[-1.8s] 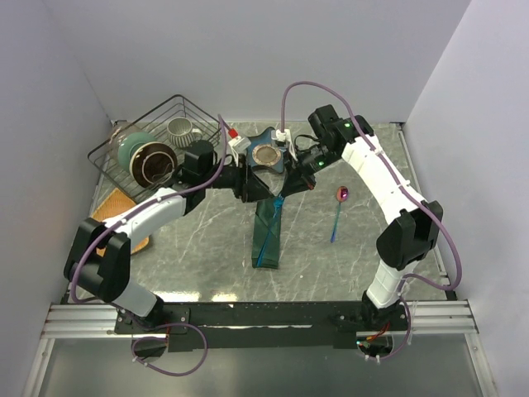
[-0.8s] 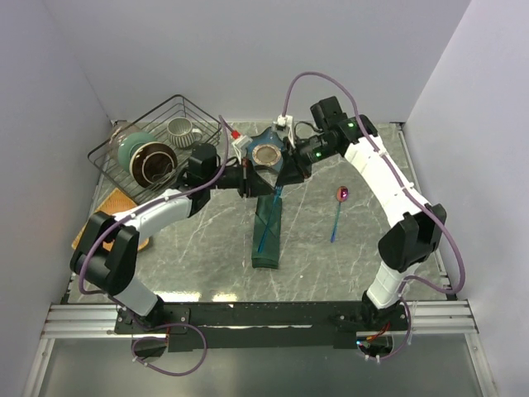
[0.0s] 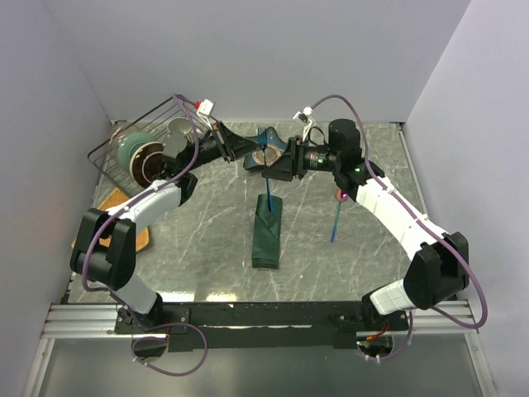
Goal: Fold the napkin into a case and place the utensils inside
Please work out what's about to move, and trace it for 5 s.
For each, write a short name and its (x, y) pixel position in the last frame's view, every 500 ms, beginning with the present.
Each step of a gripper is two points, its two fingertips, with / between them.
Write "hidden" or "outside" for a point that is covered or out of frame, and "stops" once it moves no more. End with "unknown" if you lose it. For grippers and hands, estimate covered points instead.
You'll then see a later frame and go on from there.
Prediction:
blue metallic fork: (265, 168) (265, 168) (267, 170) (268, 175) (268, 179) (264, 179) (262, 181) (263, 184) (265, 183) (265, 195) (263, 209)
robot's left gripper: (263, 145)/(263, 145) (262, 145)/(263, 145) (249, 136)/(257, 135) (260, 163)/(266, 163) (269, 166)/(269, 166) (268, 162)/(268, 162) (263, 173)/(263, 173) (265, 176)/(265, 176) (267, 176)/(267, 176) (267, 189)/(267, 189) (265, 195)/(265, 195)
robot's right gripper: (262, 173)/(267, 171) (259, 170)/(259, 170) (263, 170)/(263, 170) (264, 176)/(264, 176) (264, 181)/(264, 181) (283, 177)/(298, 177) (303, 180)/(320, 181) stops

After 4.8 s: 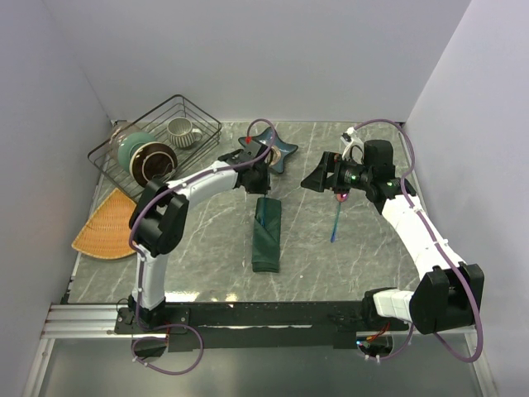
blue metallic fork: (264, 202) (262, 218) (261, 229) (261, 234) (261, 237) stops
folded dark green napkin: (267, 235) (267, 236) (266, 238) (265, 242) stops
robot's left gripper: (266, 192)/(266, 192) (263, 204)/(263, 204) (264, 211)/(264, 211) (262, 219)/(262, 219) (260, 225)/(265, 225) (258, 192)/(267, 194) (262, 192)/(263, 197) (265, 197)/(264, 202) (267, 195)/(267, 199) (267, 194)/(266, 201) (265, 197)/(263, 207)
robot's right gripper: (302, 183)/(319, 184) (302, 183)/(319, 184) (302, 183)/(319, 184) (302, 185)/(319, 185) (304, 189)/(322, 189) (314, 195)/(335, 197) (327, 196)/(348, 200) (331, 194)/(351, 200) stops

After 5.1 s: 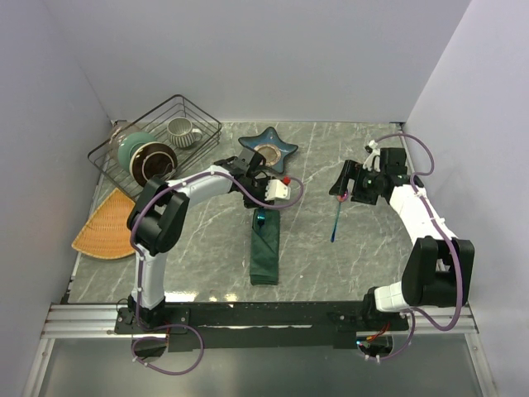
iridescent purple spoon: (338, 213) (338, 213) (338, 213) (340, 214) (327, 190) (300, 182) (294, 180) (289, 173) (287, 174) (286, 178) (288, 183)
robot's left gripper: (265, 197)/(263, 208) (263, 176)/(266, 192) (233, 126)/(250, 141) (217, 138)/(235, 147) (210, 141)/(229, 146) (241, 136)/(252, 140) (271, 175)/(279, 178) (286, 181)/(292, 185) (294, 185)/(294, 185) (292, 190)/(292, 190) (295, 198)/(295, 198)
robot's right gripper: (331, 192)/(351, 198) (335, 192)/(354, 198) (338, 197)/(349, 201) (341, 207)/(344, 208) (330, 189)/(330, 189) (298, 172)/(298, 172) (293, 168)/(293, 168) (289, 162)/(289, 162) (285, 157)/(301, 157) (298, 148)/(306, 140) (298, 146)/(301, 142)

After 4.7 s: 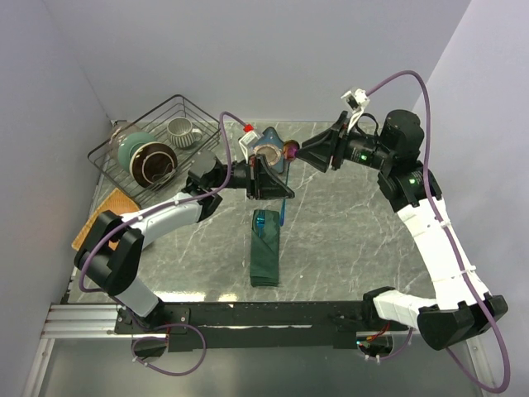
iridescent purple spoon: (287, 180) (289, 184) (289, 187) (287, 191) (280, 201) (274, 210) (274, 213) (273, 215) (272, 222) (271, 231) (271, 236)
robot's left gripper: (293, 195)/(293, 195) (295, 199)/(295, 199) (296, 201)/(296, 201) (284, 189)/(285, 198) (228, 177)/(238, 183) (224, 191)/(235, 196) stops
robot's right gripper: (295, 151)/(302, 143) (297, 146)/(300, 143) (297, 146)/(297, 146) (298, 148)/(298, 148) (284, 171)/(284, 171) (276, 177)/(276, 177) (275, 183)/(275, 183) (275, 182)/(275, 182) (272, 190)/(272, 190) (271, 203)/(271, 203) (271, 206)/(271, 206)

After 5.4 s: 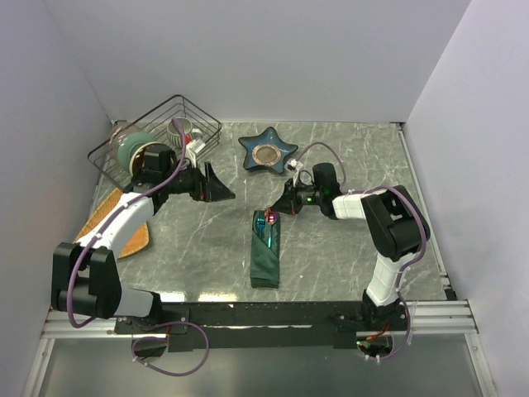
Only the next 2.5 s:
robot's left gripper: (223, 193)/(234, 195) (223, 194)/(234, 196) (222, 193)/(233, 196) (212, 162)/(230, 165) (194, 158)/(218, 163) unknown
robot's right gripper: (271, 208)/(271, 208) (270, 210)/(271, 209) (270, 214)/(273, 211) (267, 172)/(280, 162) (324, 155)/(349, 149) unknown

